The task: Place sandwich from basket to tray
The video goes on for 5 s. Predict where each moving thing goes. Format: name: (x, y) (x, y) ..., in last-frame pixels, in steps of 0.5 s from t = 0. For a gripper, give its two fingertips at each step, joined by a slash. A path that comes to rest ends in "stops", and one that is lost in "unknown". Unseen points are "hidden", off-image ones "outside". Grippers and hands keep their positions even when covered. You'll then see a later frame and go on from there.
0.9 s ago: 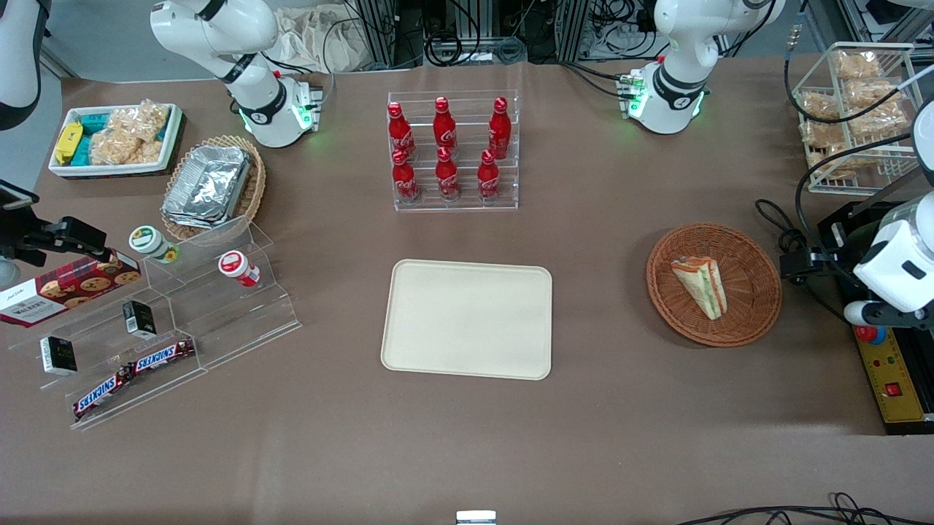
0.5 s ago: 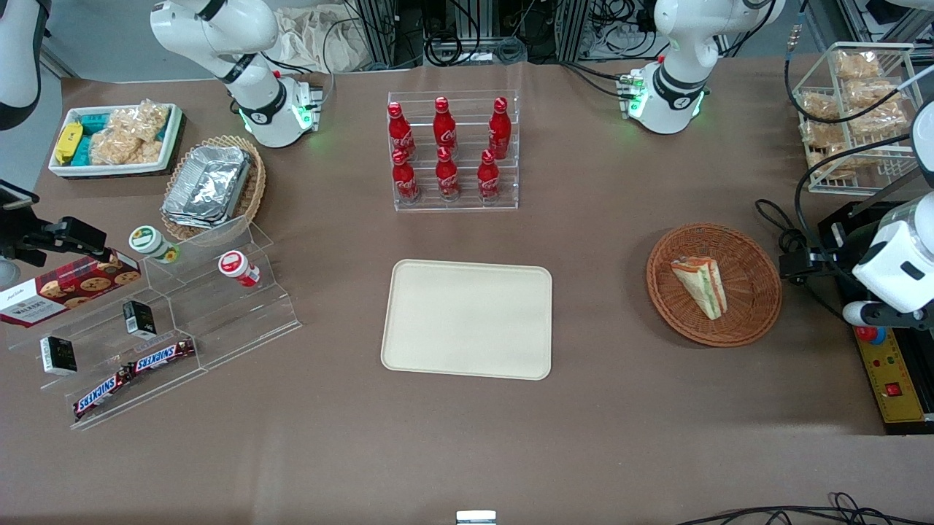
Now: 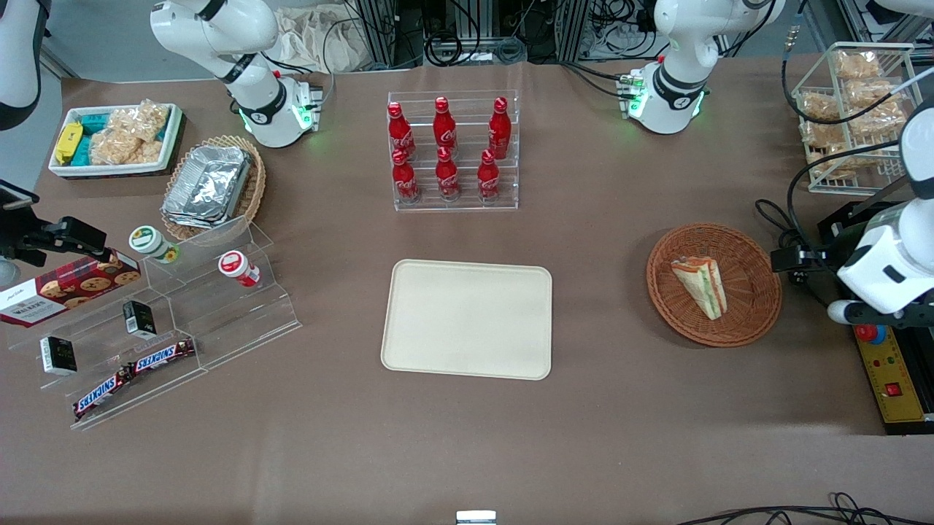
wrapped triangular sandwich: (702, 284) (702, 284) (702, 284) (702, 284) (702, 284) (702, 284) (717, 291) (733, 288) (676, 283) hidden hidden
gripper: (773, 269)/(829, 270) (746, 268)/(798, 267) (708, 289)/(751, 283) (694, 295)/(733, 284) (684, 295)/(719, 283) (691, 290)/(706, 285) (711, 291)/(719, 289) (738, 288)/(747, 285) (653, 285)/(662, 285) (568, 306)/(576, 306) (536, 303)/(543, 303)

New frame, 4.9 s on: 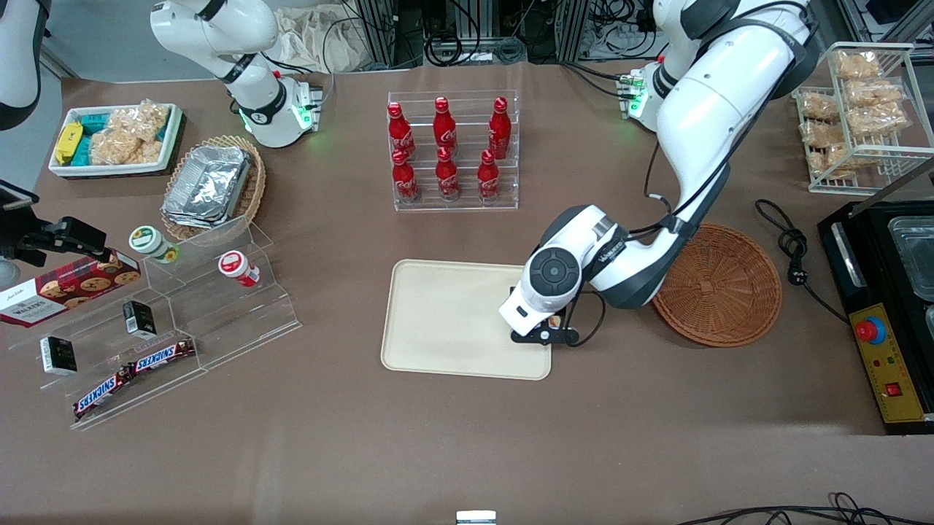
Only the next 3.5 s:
gripper: (537, 303)/(544, 303) (526, 305)/(533, 305) (513, 302)/(538, 303) (532, 308)/(574, 306) (619, 296)/(668, 294) (703, 282)/(757, 279) (749, 276)/(806, 272) (761, 268)/(819, 264)

